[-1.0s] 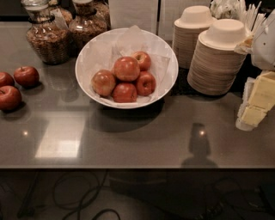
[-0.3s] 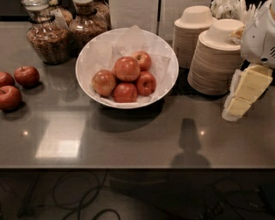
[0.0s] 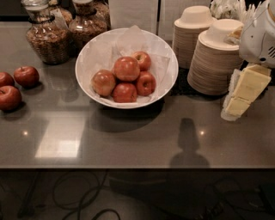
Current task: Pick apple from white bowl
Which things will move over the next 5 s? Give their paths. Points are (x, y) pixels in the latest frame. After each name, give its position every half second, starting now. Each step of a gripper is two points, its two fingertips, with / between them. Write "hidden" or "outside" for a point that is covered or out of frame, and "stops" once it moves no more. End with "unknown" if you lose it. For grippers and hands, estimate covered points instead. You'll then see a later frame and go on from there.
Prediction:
robot gripper: (227, 117)/(224, 41) (214, 114)/(214, 41) (190, 105)/(190, 40) (177, 101)/(175, 39) (168, 100)/(164, 40) (161, 101)/(157, 42) (155, 101)/(149, 44) (144, 98)/(139, 44) (133, 94)/(129, 43) (132, 93)/(128, 45) (131, 95)/(127, 48)

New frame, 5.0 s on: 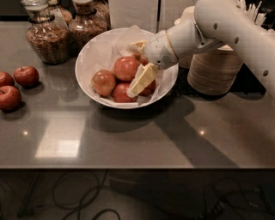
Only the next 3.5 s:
red apple: (127, 69) (127, 69) (127, 69) (126, 68) (126, 66) (125, 63) (122, 51) (120, 39)
robot gripper: (131, 95)/(127, 48) (125, 88)/(123, 51) (123, 84)/(121, 53) (122, 81)/(121, 53) (121, 78)/(121, 51) (120, 75)/(120, 49) (118, 64)/(116, 36) (117, 54)/(113, 24)

